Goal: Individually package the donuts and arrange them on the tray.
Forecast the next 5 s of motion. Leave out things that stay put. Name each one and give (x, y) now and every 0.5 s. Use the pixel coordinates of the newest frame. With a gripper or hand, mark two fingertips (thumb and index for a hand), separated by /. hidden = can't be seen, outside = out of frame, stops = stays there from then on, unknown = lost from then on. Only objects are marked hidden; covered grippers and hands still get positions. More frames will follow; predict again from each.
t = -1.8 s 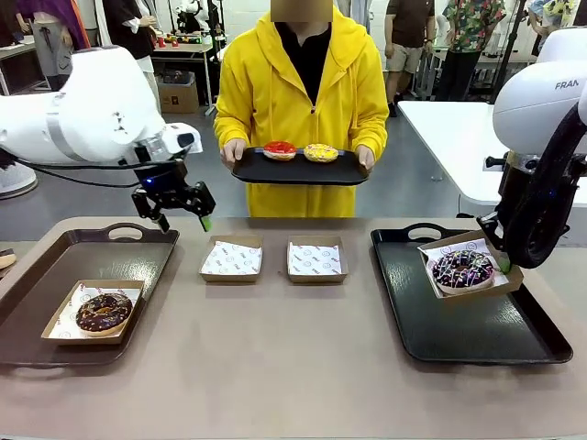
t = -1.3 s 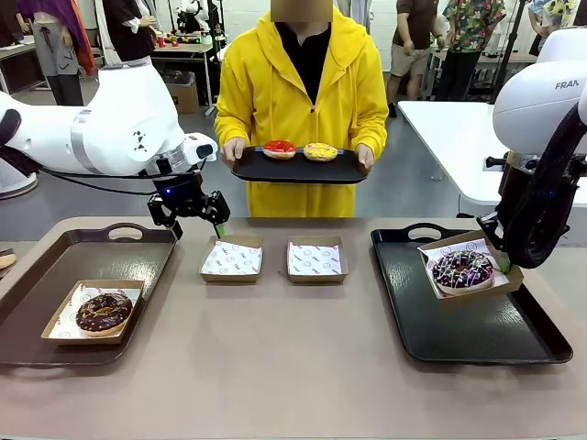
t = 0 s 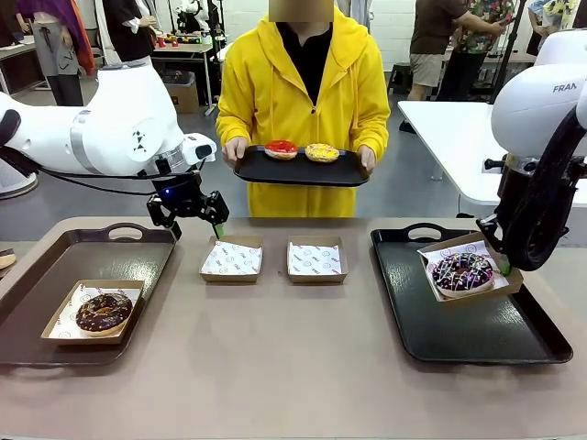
purple sprinkled donut: (463, 274) (458, 299) (448, 309) (439, 310) (436, 312) (436, 315) (439, 318) (441, 321) stops
paper-lined cardboard box: (471, 269) (463, 293) (454, 303) (445, 305) (442, 306) (443, 309) (445, 313) (448, 317) stops
paper-lined cardboard box: (232, 259) (232, 259) (232, 259) (232, 259) (232, 259) (232, 259) (232, 259) (232, 259) (232, 259) (236, 245) (242, 228)
hand on the left: (240, 157)/(235, 167) (241, 156)/(236, 166) (242, 157)/(237, 166) (242, 158)/(236, 167) (241, 157)/(236, 167) (242, 157)/(237, 166) (242, 157)/(237, 166) (242, 157)/(237, 166) (242, 158)/(237, 166) (242, 157)/(237, 166) (250, 153)/(248, 161)
robot's left gripper: (219, 236)/(180, 237) (219, 239)/(181, 242) (221, 241)/(184, 243) (221, 243)/(185, 245) (222, 245)/(186, 247) (222, 247)/(187, 249) (215, 256)/(204, 256) (214, 256)/(205, 256) (209, 255)/(209, 255) (210, 237)/(209, 237) (222, 211)/(222, 211)
robot's right gripper: (508, 271)/(506, 271) (501, 294)/(500, 294) (490, 305)/(489, 305) (479, 304)/(478, 304) (477, 308)/(476, 308) (477, 312)/(476, 312) (486, 315)/(470, 315) (500, 313)/(458, 311) (511, 314)/(460, 311) (562, 306)/(512, 289) outside

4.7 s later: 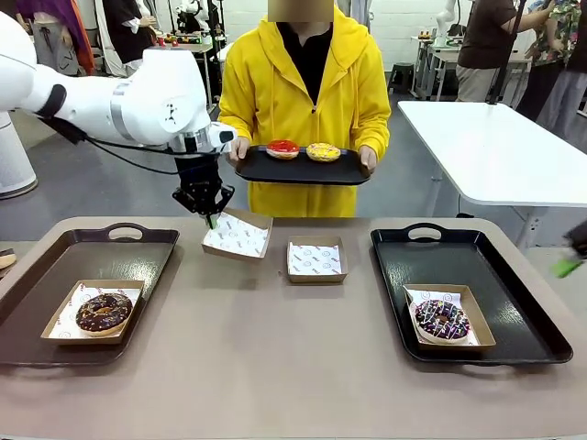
red glazed donut: (283, 149) (281, 146) (279, 143) (278, 139) (270, 165) (262, 190) (259, 200) (259, 200) (259, 200) (249, 199) (187, 209)
yellow sprinkled donut: (324, 152) (323, 152) (323, 153) (323, 153) (323, 153) (324, 154) (325, 156) (320, 159) (308, 161) (304, 160) (310, 160)
paper-lined cardboard box: (238, 236) (245, 223) (252, 211) (259, 199) (259, 200) (259, 200) (259, 201) (259, 201) (259, 201) (244, 197) (180, 206)
small black tray: (303, 166) (302, 167) (301, 167) (301, 168) (301, 168) (302, 168) (303, 170) (298, 172) (286, 174) (281, 173) (287, 173)
hand on the left: (242, 157)/(237, 166) (255, 151)/(256, 158) (267, 146)/(275, 149) (280, 140)/(293, 141) (280, 163)/(285, 170) (280, 186)/(277, 198) (265, 159)/(269, 160) (242, 159)/(238, 164) (224, 165)/(217, 172) (218, 165)/(213, 172) (227, 167)/(220, 173)
hand on the right: (364, 163)/(369, 171) (364, 164)/(368, 172) (363, 166)/(368, 173) (362, 167)/(368, 174) (363, 167)/(368, 175) (363, 168)/(369, 175) (365, 170)/(370, 177) (359, 172)/(365, 179) (348, 174)/(354, 181) (344, 172)/(349, 180) (350, 171)/(356, 179)
robot's left gripper: (213, 225)/(213, 225) (227, 203)/(227, 203) (230, 189)/(230, 189) (232, 190)/(232, 190) (233, 190)/(232, 190) (233, 190)/(232, 190) (233, 190)/(232, 190) (233, 190)/(232, 190) (233, 190)/(232, 190) (216, 186)/(216, 186) (152, 195)/(152, 195)
robot's right gripper: outside/(565, 272) outside outside outside outside outside outside outside outside outside (515, 210)/(489, 177)

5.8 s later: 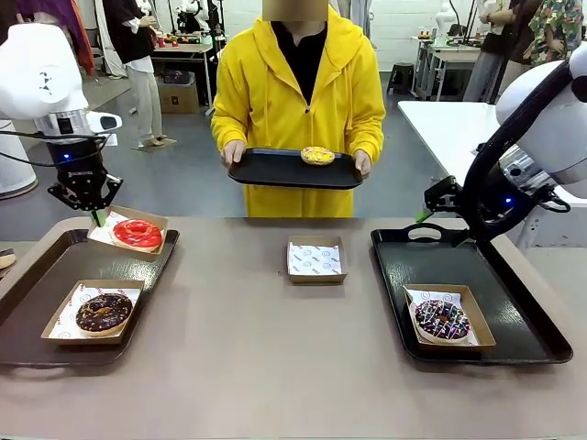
red glazed donut: (137, 236) (135, 236) (135, 236) (131, 238) (110, 245) (94, 251) (101, 251) (105, 250) (107, 251) stops
paper-lined cardboard box: (128, 233) (127, 234) (127, 234) (122, 235) (101, 241) (87, 247) (94, 246) (97, 246) (99, 248) stops
robot's left gripper: (100, 225)/(100, 225) (98, 226)/(97, 226) (98, 226)/(98, 226) (98, 227)/(97, 227) (69, 231)/(69, 231) (60, 234)/(60, 234) (71, 235)/(71, 235) (72, 235)/(71, 235) (77, 239)/(77, 239) stops
robot's right gripper: (452, 243)/(418, 220) (455, 242)/(421, 219) (454, 242)/(421, 219) (442, 236)/(405, 217) (407, 225)/(369, 211) (382, 234)/(344, 225) (378, 248)/(341, 241) (379, 248)/(341, 241) (363, 258)/(325, 253) (354, 256)/(318, 253) (357, 256)/(321, 254)

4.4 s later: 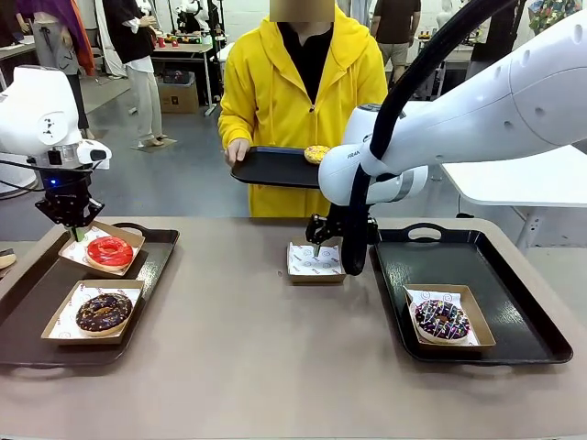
yellow sprinkled donut: (320, 155) (320, 155) (320, 155) (319, 156) (319, 156) (319, 156) (318, 155) (317, 154) (316, 154) (314, 152) (310, 148)
paper-lined cardboard box: (316, 259) (316, 259) (316, 259) (316, 259) (316, 259) (314, 259) (313, 246) (319, 215) (317, 206) stops
hand on the left: (240, 159)/(234, 168) (240, 159)/(234, 168) (239, 160)/(233, 168) (238, 160)/(232, 169) (239, 160)/(233, 169) (239, 160)/(233, 169) (237, 160)/(231, 168) (243, 154)/(239, 161) (283, 140)/(293, 138) (320, 149)/(331, 152) (317, 143)/(327, 148)
robot's left gripper: (79, 240)/(78, 240) (79, 241)/(79, 241) (87, 239)/(72, 238) (89, 238)/(70, 237) (97, 234)/(61, 231) (99, 233)/(59, 231) (93, 216)/(55, 225) (31, 202)/(6, 228) outside (3, 203)/(0, 243) (3, 203)/(1, 243)
robot's right gripper: (354, 256)/(317, 254) (356, 256)/(321, 253) (357, 257)/(321, 254) (344, 260)/(333, 259) (344, 261)/(334, 260) (339, 259)/(339, 259) (339, 243)/(339, 243) (350, 216)/(350, 216) (349, 208)/(348, 207) (344, 202)/(344, 202) (347, 202)/(347, 202)

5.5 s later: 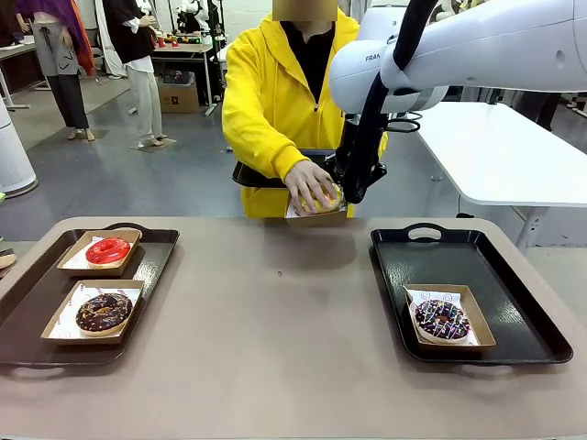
yellow sprinkled donut: (317, 198) (316, 203) (315, 203) (315, 203) (348, 199) (403, 200) (419, 221) (431, 238) (433, 240) (433, 249) (430, 252)
paper-lined cardboard box: (316, 203) (316, 203) (316, 204) (317, 205) (353, 199) (412, 199) (427, 220) (440, 236) (442, 238) (442, 246) (438, 250)
small black tray: (299, 170) (294, 170) (283, 171) (272, 173) (270, 174) (291, 168) (337, 156) (379, 144) (405, 133) (430, 131) (463, 140)
hand on the left: (331, 185)/(336, 199) (311, 160)/(310, 172) (220, 157)/(216, 172) (214, 165)/(207, 171) (212, 167)/(204, 172) (235, 165)/(228, 171) (288, 159)/(285, 166) (342, 153)/(341, 161) (397, 148)/(392, 153) (442, 146)/(435, 153) (472, 154)/(468, 161)
hand on the right: outside outside outside (337, 168)/(342, 176) (336, 168)/(342, 176) (348, 161)/(352, 169) (379, 141)/(377, 148) (405, 122)/(398, 128) (407, 112)/(399, 117) (414, 111)/(406, 116) (442, 119)/(435, 123)
robot's right gripper: (347, 201)/(347, 201) (347, 201)/(347, 201) (347, 201)/(347, 201) (347, 201)/(347, 201) (364, 194)/(364, 194) (476, 199)/(475, 199) (480, 229)/(480, 229) (469, 234)/(469, 234) (470, 235)/(469, 235) (470, 245)/(469, 245) (470, 249)/(460, 248)

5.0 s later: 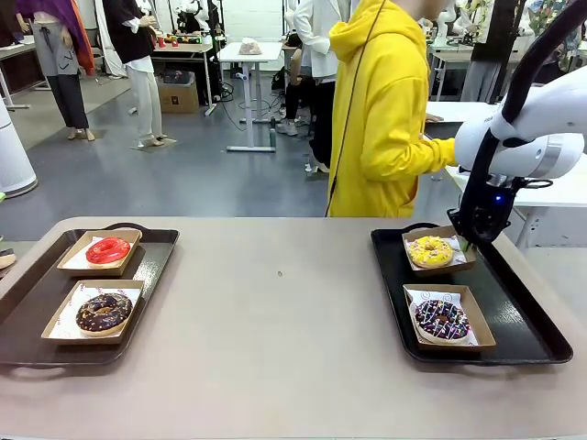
small black tray: (463, 140) (481, 153) (491, 162) (498, 165) stops
hand on the left: (472, 154)/(468, 161) (498, 170)/(494, 177) (511, 181)/(508, 187) (518, 185)/(519, 191) (516, 184)/(523, 190) stops
hand on the right: (442, 119)/(435, 123) (460, 129)/(455, 135) (467, 140)/(462, 146) (479, 140)/(470, 149) stops
robot's right gripper: (470, 249)/(460, 248) (479, 248)/(453, 245) (490, 239)/(452, 235) (509, 232)/(466, 228) (512, 243)/(468, 239) (502, 241)/(460, 234) (496, 216)/(487, 187) (525, 231)/(544, 192) (530, 238)/(547, 199) stops

